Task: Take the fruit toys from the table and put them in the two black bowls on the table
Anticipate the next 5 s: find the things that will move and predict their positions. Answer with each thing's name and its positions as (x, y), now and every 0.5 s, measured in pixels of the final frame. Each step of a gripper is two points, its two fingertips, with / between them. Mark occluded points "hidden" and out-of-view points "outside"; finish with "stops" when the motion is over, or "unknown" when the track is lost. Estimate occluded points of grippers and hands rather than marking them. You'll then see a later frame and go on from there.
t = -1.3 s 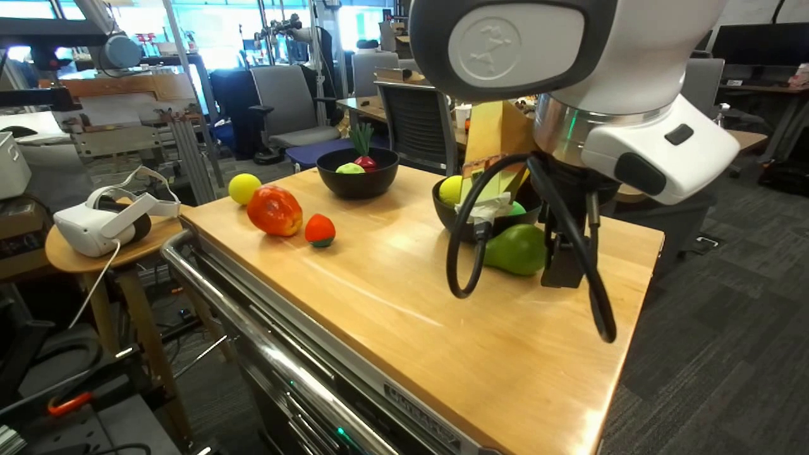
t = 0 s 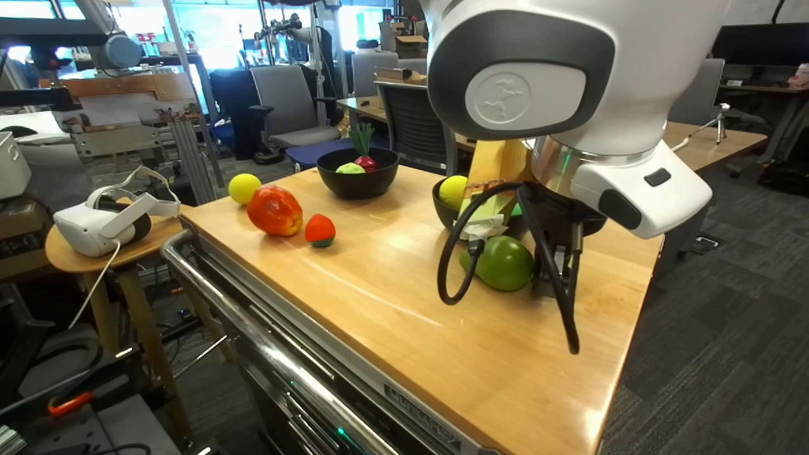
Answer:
green toy pear: (501, 263) (495, 266) (489, 269) (483, 271) (469, 263) (458, 248) (450, 199) (448, 165) (452, 167) (462, 192) (467, 203)
gripper: (538, 290)/(538, 280) (537, 304)/(535, 272) (528, 335)/(518, 282) (505, 324)/(499, 276) (483, 306)/(481, 271) (475, 302)/(474, 273) (470, 236)/(467, 211) (473, 178)/(460, 157) (481, 199)/(460, 180) (496, 191)/(468, 171) (506, 183)/(471, 151)

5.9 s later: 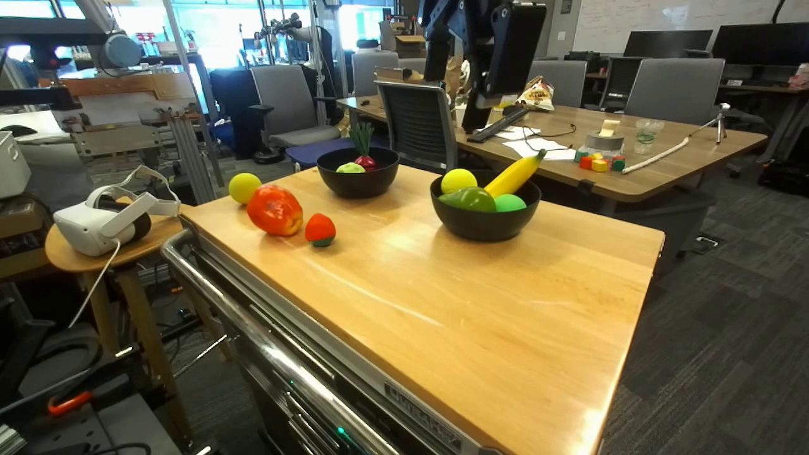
red toy strawberry: (320, 230) (320, 230) (320, 231) (320, 231) (320, 230) (320, 229) (333, 224) (338, 222) (320, 221) (322, 221) (326, 224)
gripper: (473, 131)/(435, 87) (370, 157)/(335, 122) (312, 193)/(284, 155) (312, 231)/(290, 189) (314, 253)/(293, 212) (316, 256)/(298, 221) (312, 242)/(306, 232) (322, 157)/(319, 155) (377, 160)/(360, 155) (414, 194)/(383, 177) (418, 204)/(390, 185)

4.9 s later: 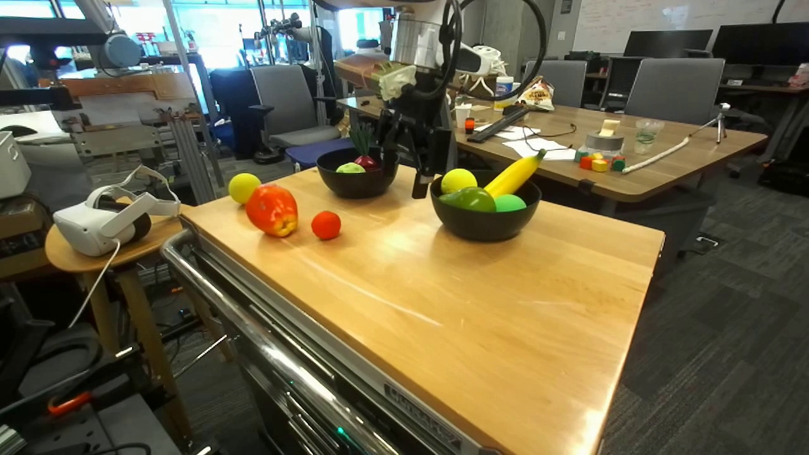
red toy strawberry: (326, 225) (326, 221) (320, 226) (320, 222) (320, 222) (319, 222) (321, 227) (332, 219) (362, 161) (392, 153) (395, 144)
light green toy fruit: (350, 173) (350, 173) (350, 173) hidden hidden hidden hidden hidden (350, 173) (353, 171) (380, 174)
gripper: (419, 201)/(389, 182) (402, 202)/(375, 186) (385, 219)/(357, 198) (377, 234)/(349, 211) (356, 220)/(328, 202) (339, 233)/(313, 214) (329, 252)/(313, 237) (336, 246)/(322, 236) (377, 173)/(358, 176) (410, 160)/(391, 164) (409, 154)/(390, 158)

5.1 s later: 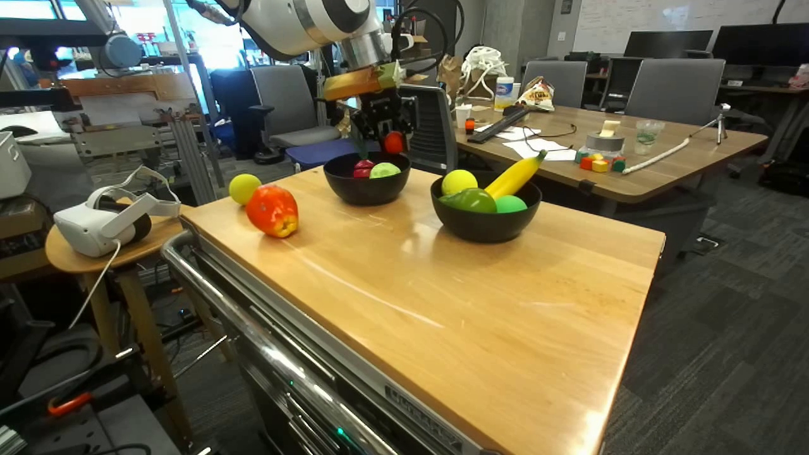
red toy strawberry: (394, 143) (385, 146) (377, 176) stops
light green toy fruit: (384, 174) (381, 176) (375, 178) (362, 178) stops
gripper: (408, 152)/(389, 156) (400, 154)/(381, 158) (402, 152)/(366, 160) (372, 119)/(330, 133) (331, 126)/(285, 141) (326, 158)/(276, 168) (332, 154)/(278, 171) (320, 165)/(266, 180) (298, 188)/(241, 198) (295, 201)/(239, 212) (292, 215)/(246, 223)

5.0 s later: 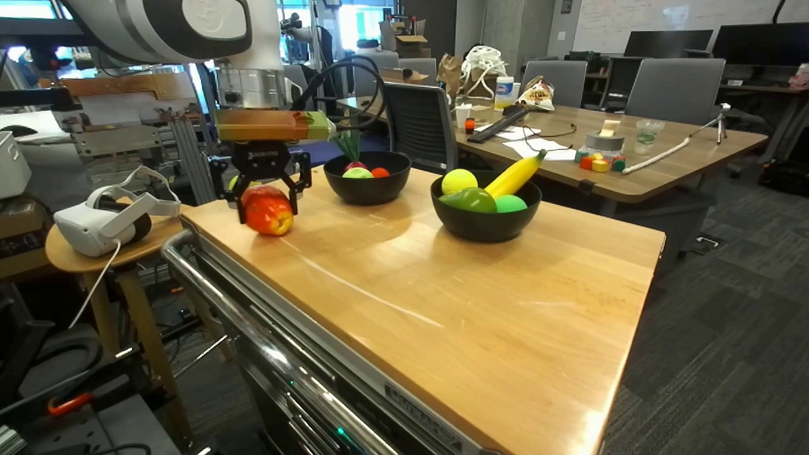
large red-yellow toy fruit: (267, 211) (283, 157) (333, 143) (368, 141) (366, 148) (369, 150) (388, 161) stops
gripper: (292, 215)/(246, 223) (308, 163)/(264, 173) (364, 126)/(328, 144) (389, 144)/(355, 160) (388, 150)/(349, 167) (343, 135)/(300, 149) (284, 135)/(234, 142) (271, 162)/(221, 161) (275, 187)/(228, 186) (273, 191)/(227, 190) (266, 192)/(237, 191)

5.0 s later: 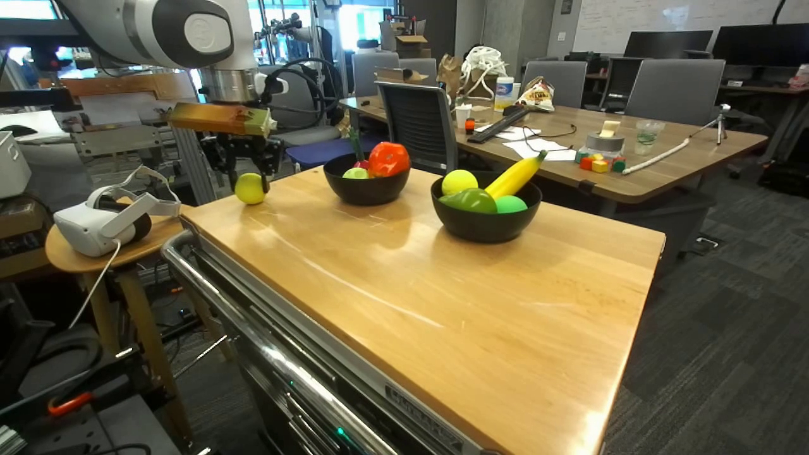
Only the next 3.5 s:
yellow toy lemon: (250, 188) (289, 160) (365, 126) (371, 137) (373, 146) (369, 151) stops
purple toy radish with leaves: (360, 159) (360, 159) (360, 159) (352, 162) (347, 164) stops
gripper: (266, 192)/(237, 191) (302, 155)/(279, 161) (378, 124)/(357, 135) (390, 141)/(369, 148) (387, 149)/(356, 159) (379, 139)/(339, 151) (353, 75)/(310, 94) (350, 80)/(308, 99)

